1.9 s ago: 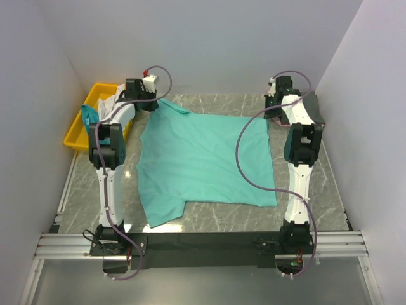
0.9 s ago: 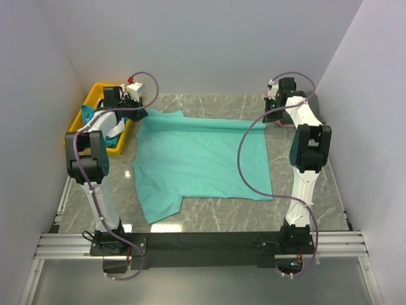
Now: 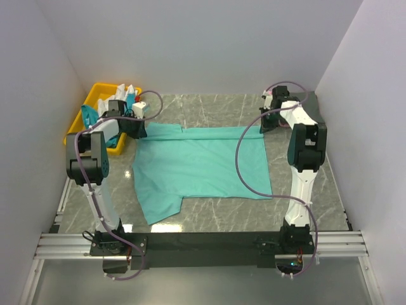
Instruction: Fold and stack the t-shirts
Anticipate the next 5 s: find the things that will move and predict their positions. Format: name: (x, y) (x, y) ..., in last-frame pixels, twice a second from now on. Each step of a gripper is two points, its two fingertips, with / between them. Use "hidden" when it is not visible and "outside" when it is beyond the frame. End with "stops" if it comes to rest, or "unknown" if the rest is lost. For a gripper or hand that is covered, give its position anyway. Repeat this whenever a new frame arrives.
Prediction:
robot's left gripper: (147, 135)/(147, 135) (146, 137)/(146, 137) (146, 136)/(146, 136) (144, 134)/(144, 134) (144, 144)/(144, 144) (139, 139)/(146, 142) (142, 121)/(150, 124) (149, 126)/(154, 128) (152, 129)/(152, 130) (150, 133)/(150, 133) (150, 163)/(150, 163)
robot's right gripper: (261, 132)/(261, 132) (261, 131)/(261, 131) (261, 131)/(261, 131) (261, 131)/(261, 131) (261, 136)/(261, 136) (258, 134)/(265, 133) (252, 118)/(256, 118) (249, 125)/(253, 125) (249, 125)/(253, 124) (250, 129)/(253, 129) (250, 131)/(253, 130)

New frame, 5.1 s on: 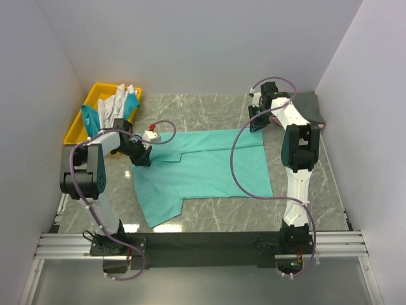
turquoise t-shirt: (200, 170) (200, 170) (200, 170) (202, 160) (202, 159) (202, 158) (201, 157) stops
robot's left gripper: (150, 165)/(150, 165) (149, 158)/(152, 162) (147, 148)/(151, 150) (155, 131)/(160, 132) (151, 133)/(158, 134) (150, 147)/(157, 147) (151, 132)/(161, 132) (138, 144)/(149, 148) (139, 182)/(143, 192) (138, 177)/(140, 187) (145, 179)/(146, 190)
robot's right gripper: (250, 131)/(253, 130) (248, 134)/(251, 134) (245, 137)/(246, 137) (247, 124)/(250, 123) (253, 121)/(256, 121) (255, 133)/(257, 132) (254, 125)/(256, 124) (255, 128)/(267, 122) (254, 183)/(259, 176) (257, 184)/(263, 176) (255, 188)/(260, 179)

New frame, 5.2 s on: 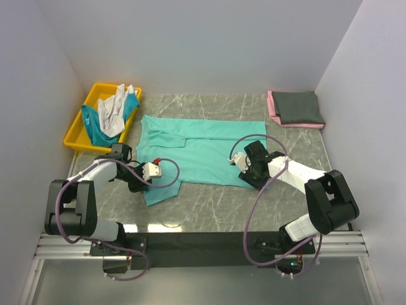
robot's left gripper: (147, 182)/(148, 190) (148, 186)/(148, 186) (148, 188)/(148, 188) (144, 191)/(144, 191) (141, 163)/(141, 163) (142, 152)/(142, 152) (144, 151)/(144, 151) (143, 147)/(146, 150) (140, 146)/(148, 152) (142, 162)/(151, 163) (147, 166)/(151, 165)
robot's right gripper: (255, 188)/(260, 181) (256, 189)/(262, 179) (261, 188)/(262, 185) (266, 184)/(266, 184) (265, 161)/(265, 161) (260, 148)/(260, 148) (258, 147)/(258, 147) (256, 146)/(260, 141) (252, 135)/(258, 129) (242, 142)/(247, 138) (242, 142)/(247, 138)

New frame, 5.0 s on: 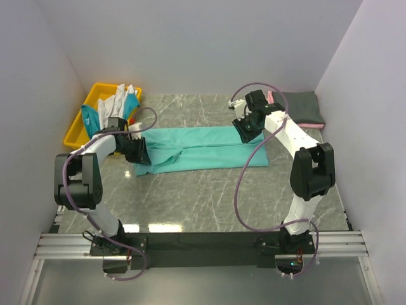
turquoise t-shirt: (200, 149) (200, 149) (200, 149) (200, 149) (200, 149) (200, 149) (201, 150) (206, 160) (205, 161) (201, 154) (200, 153)
robot's left gripper: (148, 163)/(151, 163) (151, 139)/(151, 139) (148, 130)/(153, 129) (156, 131)/(162, 131) (142, 126)/(148, 124) (172, 136)/(174, 136) (169, 134)/(176, 134) (150, 121)/(160, 122) (157, 151)/(161, 151) (169, 116)/(177, 119) (175, 110)/(186, 113)
robot's right gripper: (242, 142)/(247, 138) (244, 142)/(248, 139) (245, 141)/(250, 138) (240, 135)/(243, 133) (240, 135)/(243, 134) (241, 135)/(243, 133) (244, 145)/(245, 144) (246, 176)/(247, 176) (250, 160)/(250, 160) (221, 188)/(221, 188) (216, 169)/(217, 168)

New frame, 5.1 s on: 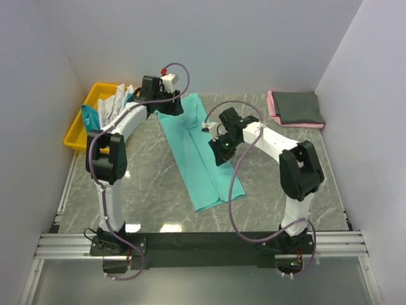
turquoise t-shirt: (200, 153) (198, 156) (197, 154) (197, 154) (197, 154) (197, 154) (197, 154) (196, 154) (195, 154) (195, 145) (195, 138)
robot's left gripper: (175, 110)/(184, 112) (180, 126)/(185, 126) (189, 122)/(194, 122) (181, 110)/(191, 111) (153, 149)/(160, 167) (168, 202)/(166, 214) (171, 200)/(170, 211) (173, 203)/(172, 207) (171, 207)/(171, 207) (172, 178)/(172, 178) (172, 151)/(172, 151)
robot's right gripper: (216, 165)/(217, 165) (211, 179)/(212, 179) (208, 172)/(209, 172) (212, 160)/(219, 151) (226, 191)/(228, 174) (220, 216)/(216, 202) (219, 215)/(215, 203) (212, 206)/(212, 206) (212, 204)/(212, 204) (213, 172)/(213, 172) (212, 147)/(212, 147)

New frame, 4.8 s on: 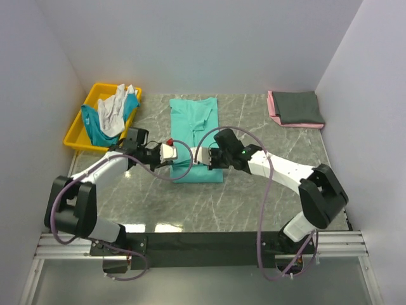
turquoise t-shirt: (195, 141) (194, 134) (193, 130) (193, 130) (193, 130) (193, 130) (193, 135) (193, 148) (193, 151) (193, 155) (193, 157)
robot's left gripper: (173, 164)/(173, 164) (170, 141)/(170, 141) (170, 130)/(170, 130) (170, 125)/(171, 130) (160, 119)/(166, 126) (168, 140)/(172, 139) (169, 156)/(170, 155) (163, 166)/(167, 165) (174, 161)/(178, 165) (176, 168)/(179, 169) (167, 164)/(172, 173)
robot's right gripper: (213, 160)/(213, 160) (210, 137)/(210, 137) (207, 128)/(207, 128) (208, 130)/(209, 127) (209, 114)/(212, 109) (196, 132)/(198, 130) (200, 151)/(202, 150) (205, 163)/(208, 162) (196, 147)/(199, 146) (197, 160)/(200, 159) (208, 163)/(215, 154)

